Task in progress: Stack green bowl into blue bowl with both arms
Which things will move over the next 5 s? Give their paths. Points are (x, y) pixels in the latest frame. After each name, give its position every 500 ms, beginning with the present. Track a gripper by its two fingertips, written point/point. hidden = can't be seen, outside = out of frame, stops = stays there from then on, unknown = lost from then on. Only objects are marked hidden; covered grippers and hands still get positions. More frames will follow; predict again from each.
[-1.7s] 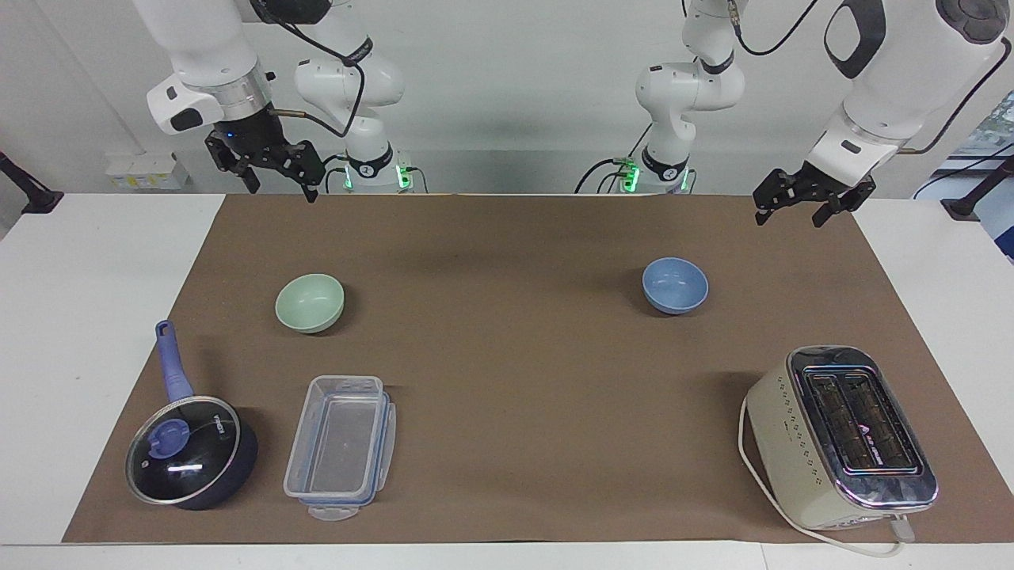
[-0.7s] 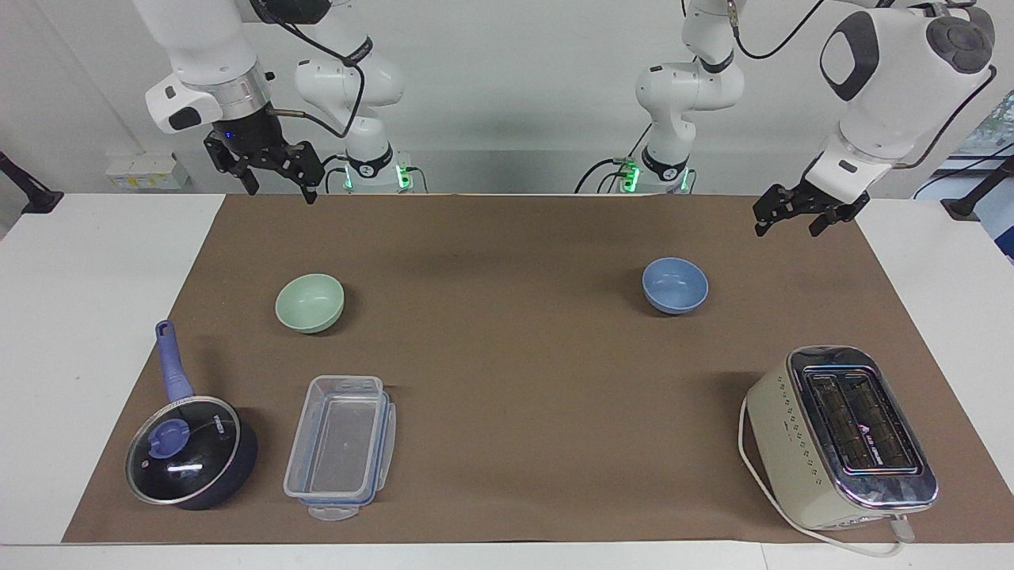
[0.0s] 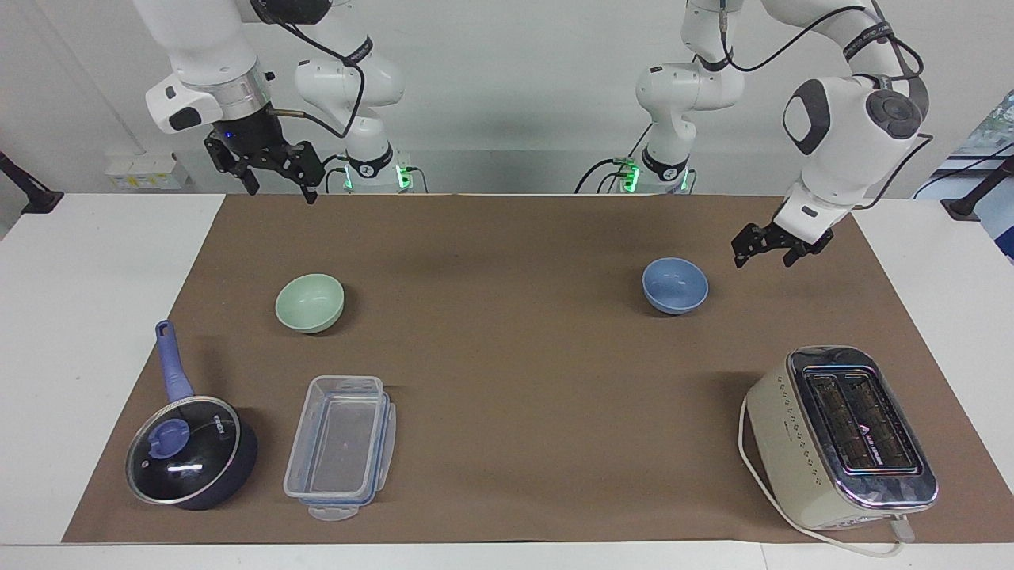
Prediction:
blue bowl: (675, 287) (675, 287) (675, 287) (674, 287) (674, 289) (693, 275) (702, 259) (683, 260) (607, 269) (550, 268) (524, 264)
robot's left gripper: (741, 264)/(786, 262) (716, 278)/(758, 278) (682, 286)/(722, 287) (685, 293)/(700, 293) (697, 294)/(701, 294) (720, 283)/(723, 283) (735, 257)/(738, 257) (713, 264)/(716, 264) (635, 278)/(639, 278) (572, 273)/(575, 274) (542, 268)/(545, 268)

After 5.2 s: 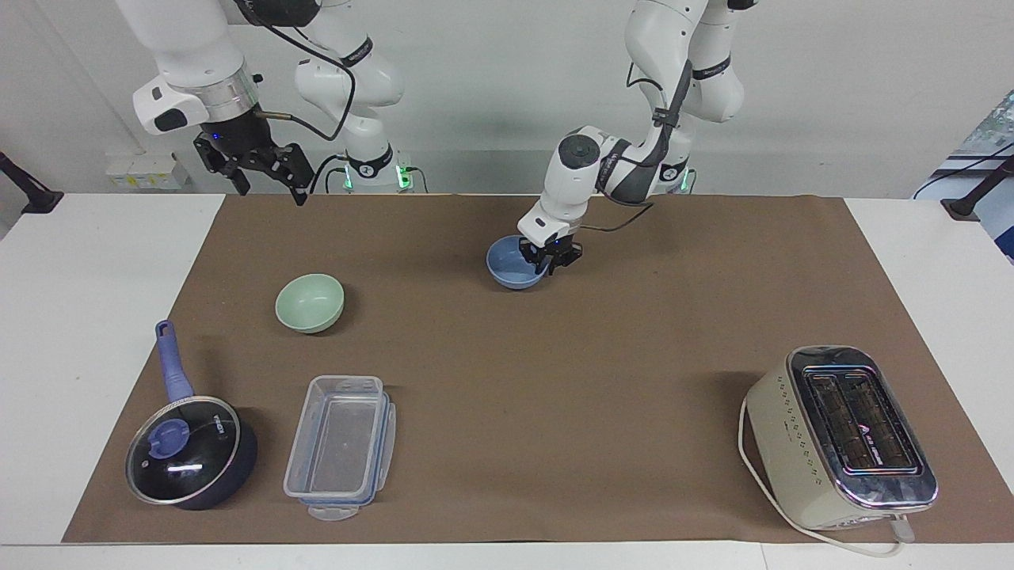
green bowl: (309, 302) (309, 302) (309, 302) (309, 302) (309, 302) (309, 302) (312, 302) (327, 289) (388, 269) (469, 252) (517, 250)
robot's left gripper: (535, 272)/(546, 273) (561, 288)/(601, 286) (627, 306)/(668, 303) (721, 294)/(765, 295) (765, 262)/(816, 261) (774, 242)/(827, 242) stops
robot's right gripper: (247, 191)/(300, 200) (247, 191)/(300, 200) (244, 208)/(297, 215) (250, 266)/(296, 268) (258, 290)/(300, 291) (265, 302)/(302, 302) (280, 305)/(290, 305) (293, 292)/(295, 292) (352, 272)/(353, 272) (441, 254)/(443, 254) (493, 251)/(495, 250)

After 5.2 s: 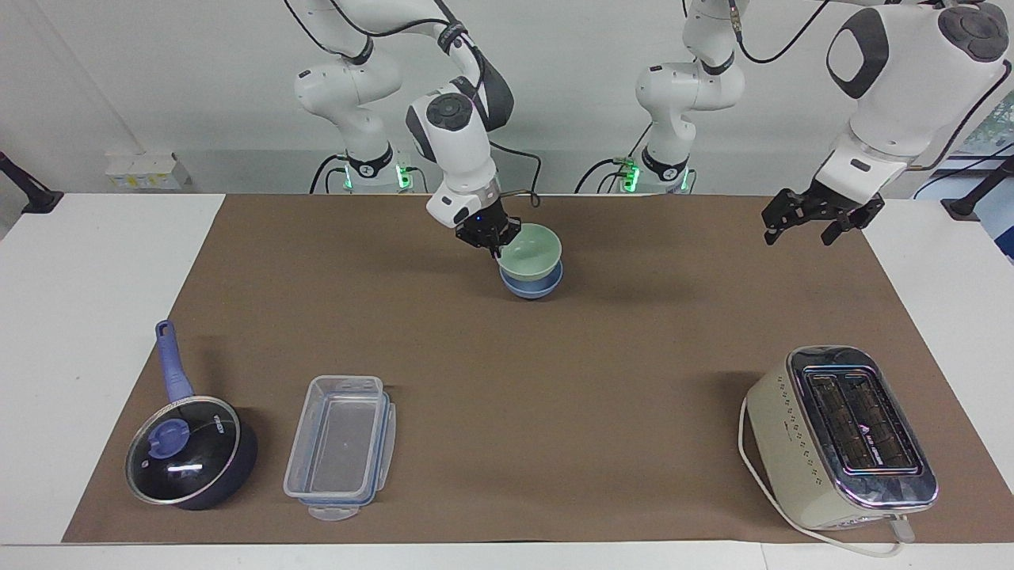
robot's right gripper: (496, 255)/(497, 255) (501, 260)/(502, 260) (500, 265)/(502, 264) (496, 265)/(507, 264) (497, 264)/(513, 262) (432, 258)/(476, 257) (302, 254)/(348, 259) (231, 201)/(284, 212) (225, 201)/(281, 212) (233, 200)/(289, 209) (238, 197)/(293, 206)

